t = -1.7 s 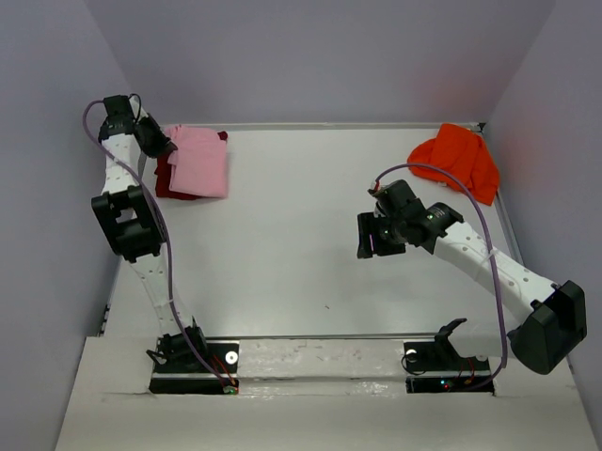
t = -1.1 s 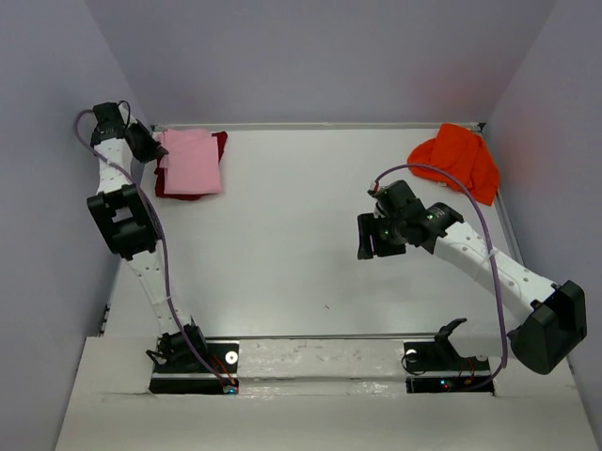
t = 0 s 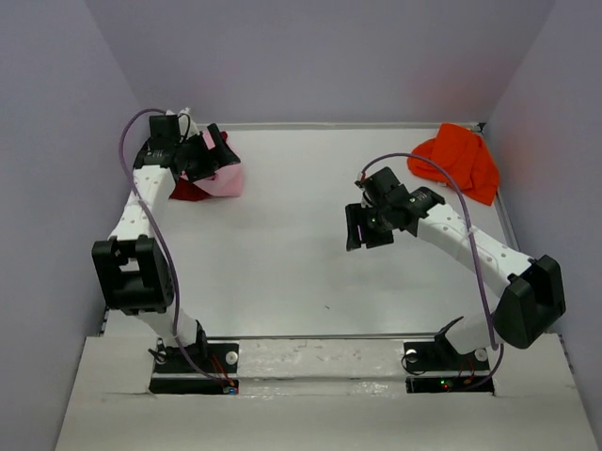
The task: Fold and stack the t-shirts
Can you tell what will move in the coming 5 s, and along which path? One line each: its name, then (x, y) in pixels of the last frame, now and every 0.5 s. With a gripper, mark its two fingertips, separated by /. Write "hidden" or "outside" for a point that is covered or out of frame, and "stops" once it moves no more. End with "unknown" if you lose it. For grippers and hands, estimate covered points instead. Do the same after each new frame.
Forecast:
left gripper: (240, 162)/(215, 176) (236, 191)/(212, 202) (236, 215)/(211, 224) (253, 219)/(228, 227) (271, 224)/(244, 230) (289, 228)/(261, 233) (307, 232)/(277, 236) (295, 226)/(268, 229) (278, 217)/(255, 221) (261, 208)/(242, 212) (244, 200)/(229, 203)
right gripper: (347, 250)/(367, 248) (344, 244)/(365, 242) (343, 240)/(365, 238) (346, 241)/(368, 239) (350, 242)/(372, 241) stops

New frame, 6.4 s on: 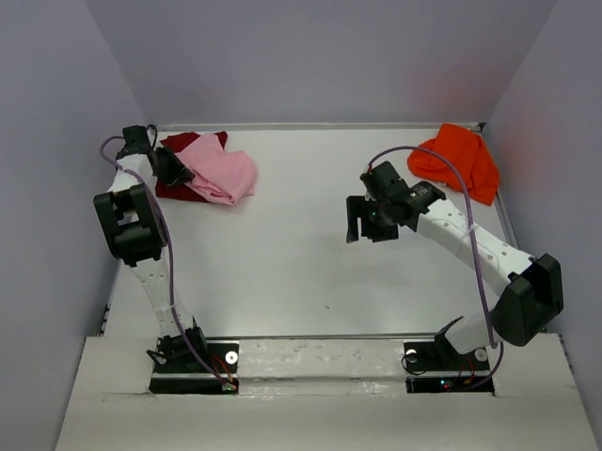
pink t-shirt: (217, 169) (218, 169) (227, 172) (254, 181) (294, 197) (308, 237) (320, 273) (322, 268) (323, 258) stops
left gripper: (195, 175)/(192, 179) (199, 168)/(188, 179) (208, 165)/(193, 179) (232, 173)/(225, 179) (273, 180)/(271, 182) (290, 218)/(288, 220) (308, 250)/(306, 252) (320, 242)/(305, 244) (323, 225)/(297, 228) (312, 215)/(284, 220) (304, 210)/(277, 216)
right gripper: (347, 242)/(373, 241) (345, 240)/(371, 239) (344, 239)/(370, 238) (344, 240)/(369, 239) (342, 241)/(368, 240) (342, 235)/(367, 235) (346, 230)/(370, 231) (349, 233)/(373, 234) (349, 236)/(374, 237) (345, 231)/(365, 236) (341, 223)/(358, 229)

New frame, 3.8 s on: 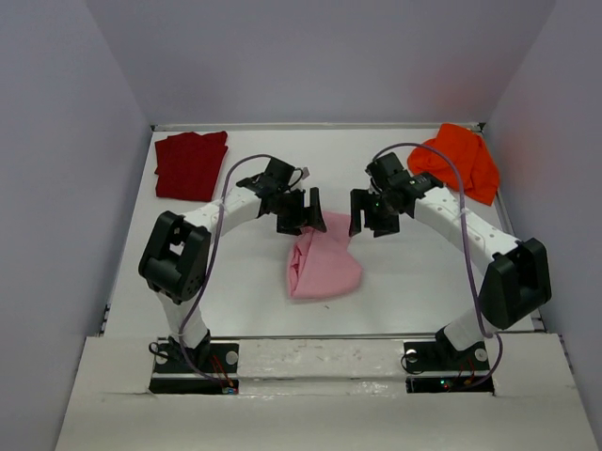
left gripper: (326, 231)/(301, 234) (317, 219)/(289, 223) (304, 210)/(277, 216) (306, 214)/(280, 219) (310, 220)/(286, 225) (314, 215)/(292, 220) (315, 205)/(298, 209) (311, 217)/(290, 224) (309, 213)/(290, 222) (312, 214)/(294, 222) (315, 215)/(298, 221)
right gripper: (350, 236)/(374, 237) (347, 234)/(369, 237) (341, 227)/(358, 234) (341, 220)/(358, 227) (341, 217)/(358, 223) (340, 216)/(356, 223) stops

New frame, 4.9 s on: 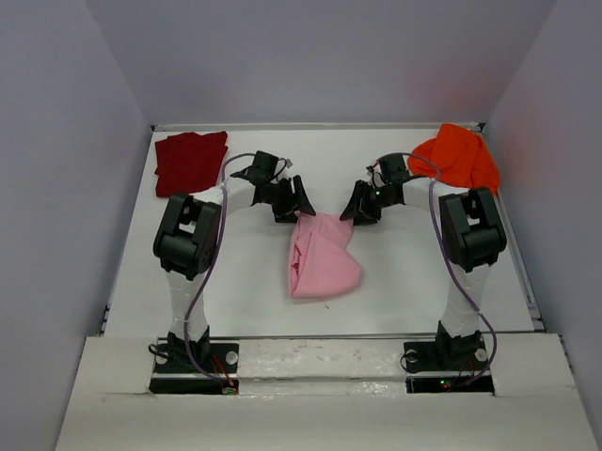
pink t-shirt: (323, 258) (322, 255) (321, 252) (324, 223) (327, 188) (320, 219) (316, 256) (315, 265) (314, 275) (306, 273) (296, 269)
left gripper: (315, 215)/(297, 222) (313, 213)/(302, 217) (311, 211)/(308, 212) (310, 183)/(308, 184) (309, 148)/(308, 150) (289, 173)/(288, 176) (269, 213)/(268, 218) (290, 209)/(289, 213) (311, 204)/(310, 208) (313, 191)/(312, 194) (310, 176)/(309, 179)
right gripper: (340, 220)/(353, 225) (342, 220)/(350, 223) (345, 220)/(348, 221) (347, 190)/(349, 192) (350, 152)/(351, 155) (382, 186)/(383, 190) (413, 224)/(414, 229) (390, 216)/(391, 220) (367, 207)/(368, 210) (351, 195)/(352, 199) (338, 183)/(339, 186)

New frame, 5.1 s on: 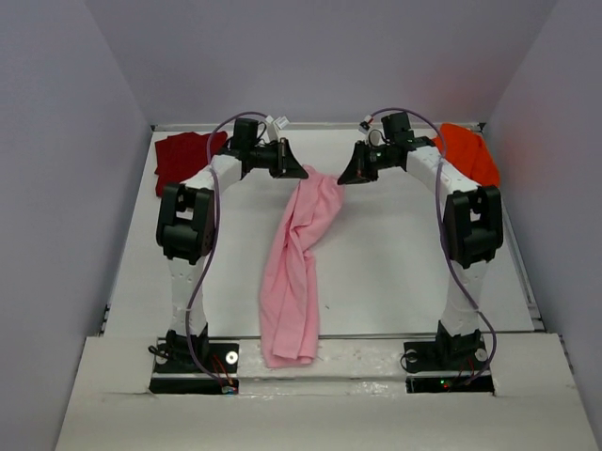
pink t-shirt: (296, 268) (292, 257) (287, 247) (285, 246) stops
left gripper: (309, 176)/(308, 178) (290, 170)/(288, 172) (271, 164)/(269, 166) (282, 156)/(272, 160) (292, 147)/(276, 154) (307, 168)/(287, 175) (298, 180)/(275, 190) (294, 191)/(274, 199) (294, 200)/(287, 204) (290, 205)/(289, 207) (285, 208)/(283, 210)
right gripper: (337, 181)/(339, 184) (329, 170)/(339, 176) (321, 159)/(340, 168) (314, 193)/(325, 199) (307, 227)/(310, 230) (305, 243)/(307, 245) (298, 259)/(300, 260) (294, 266)/(296, 268) stops

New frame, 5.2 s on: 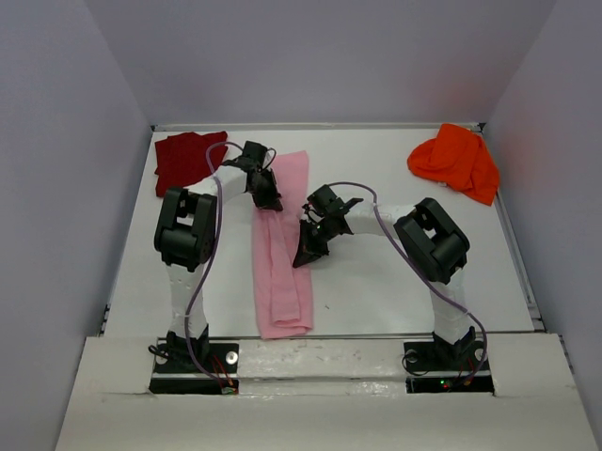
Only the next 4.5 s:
left gripper: (283, 209)/(281, 210) (266, 202)/(264, 203) (249, 195)/(247, 195) (277, 200)/(275, 202) (292, 229)/(290, 231) (293, 246)/(292, 247) (286, 252)/(284, 253) (275, 252)/(273, 253) (261, 247)/(259, 248) (280, 257)/(278, 259)

